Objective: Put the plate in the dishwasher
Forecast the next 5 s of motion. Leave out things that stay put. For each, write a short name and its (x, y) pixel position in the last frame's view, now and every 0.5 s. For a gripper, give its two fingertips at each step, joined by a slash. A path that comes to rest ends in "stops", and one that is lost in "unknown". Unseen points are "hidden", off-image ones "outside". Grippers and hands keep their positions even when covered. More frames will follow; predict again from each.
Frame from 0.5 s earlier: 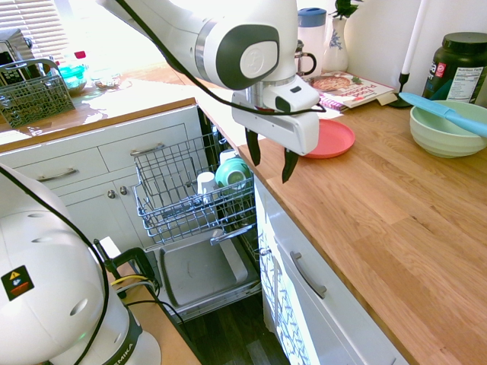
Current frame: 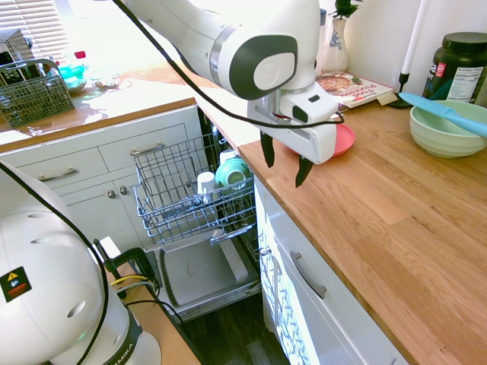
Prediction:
red plate: (319, 138) (319, 138) (319, 138) (318, 138) (315, 137) (310, 136) (299, 133) (247, 110) (195, 86) (177, 107) (170, 143)
robot gripper: (270, 167)/(297, 187) (288, 157)/(313, 178) (306, 147)/(330, 169) (318, 141)/(339, 162) (322, 142)/(335, 156) (328, 143)/(335, 151) (325, 138)/(328, 141) (265, 100)/(268, 102) (204, 61)/(208, 62) (181, 79)/(184, 80) (171, 116)/(175, 116)

